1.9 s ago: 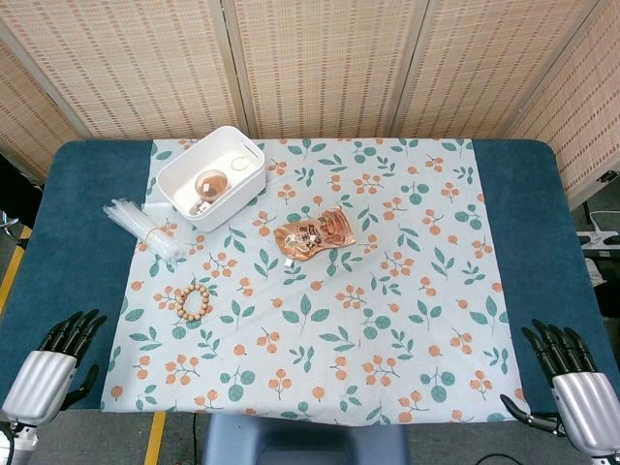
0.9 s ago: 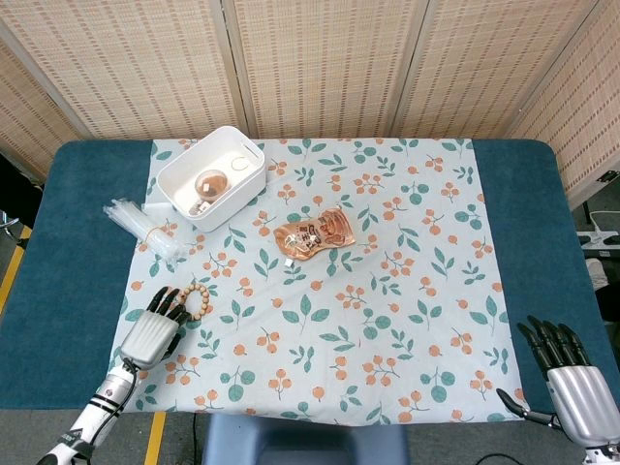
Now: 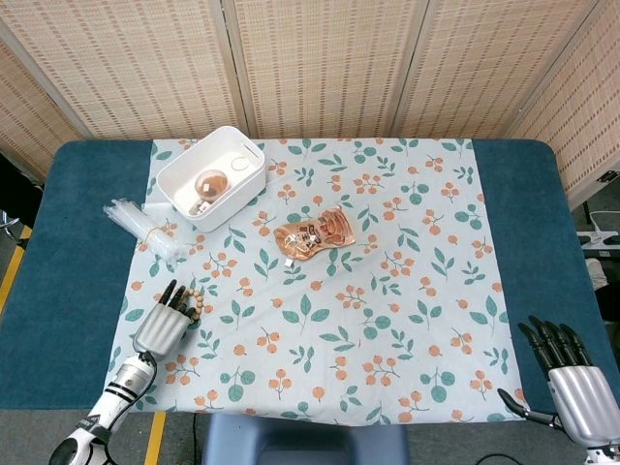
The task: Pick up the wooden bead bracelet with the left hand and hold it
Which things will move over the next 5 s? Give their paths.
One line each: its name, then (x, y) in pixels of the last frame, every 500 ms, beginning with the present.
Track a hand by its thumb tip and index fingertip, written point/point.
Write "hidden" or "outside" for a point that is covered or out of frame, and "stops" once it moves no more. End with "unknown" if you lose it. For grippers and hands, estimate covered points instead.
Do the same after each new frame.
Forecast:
wooden bead bracelet: (188, 305) (182, 307) (175, 309) (162, 304) (146, 296) (153, 310) (143, 275) (133, 269) (132, 281) (138, 288) (143, 290)
left robot hand: (188, 323)/(197, 315) (184, 321)/(190, 315) (180, 317)/(186, 313) (171, 307)/(174, 302) (149, 296)/(152, 287) (151, 316)/(154, 302) (142, 283)/(144, 270) (136, 281)/(139, 266) (132, 295)/(136, 280) (135, 304)/(141, 286) (140, 307)/(147, 293)

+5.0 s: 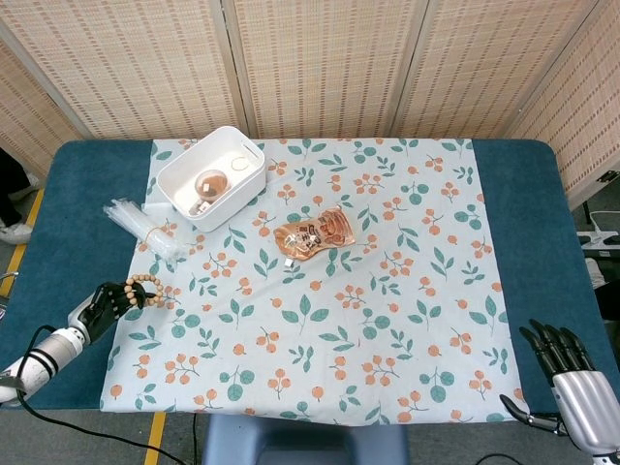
wooden bead bracelet: (143, 290) (149, 293) (153, 297) (156, 298) (156, 300) (157, 301) (156, 305) (162, 308) (168, 307) (166, 311) (165, 312)
left robot hand: (140, 307)/(147, 293) (149, 311)/(155, 297) (155, 315)/(160, 302) (155, 316)/(161, 303) (153, 319)/(162, 305) (153, 320)/(163, 305) (154, 322)/(162, 307) (161, 324)/(171, 309) (170, 324)/(174, 307) (170, 324)/(160, 304) (168, 325)/(157, 304)

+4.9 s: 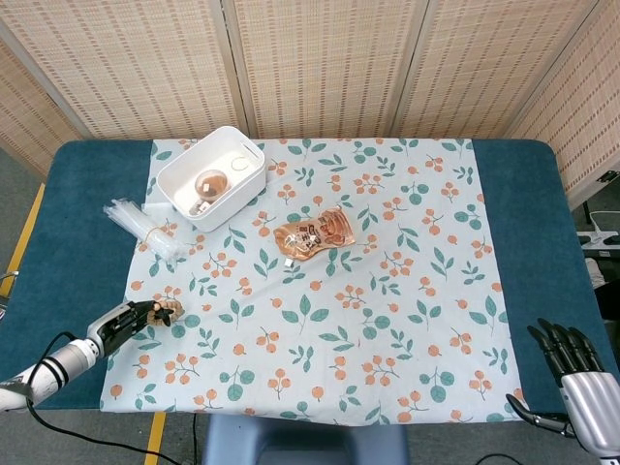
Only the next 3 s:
wooden bead bracelet: (165, 312) (166, 311) (166, 310) (170, 308) (177, 314) (201, 330) (206, 334)
left robot hand: (169, 325)/(157, 304) (167, 325)/(158, 304) (169, 325)/(161, 307) (182, 321)/(180, 303) (168, 331)/(187, 323) (177, 351)/(192, 320) (124, 355)/(132, 308)
right robot hand: (507, 394)/(527, 326) (508, 395)/(529, 326) (510, 396)/(531, 327) (511, 396)/(533, 327) (509, 395)/(531, 327) (509, 395)/(531, 327) (517, 389)/(544, 324)

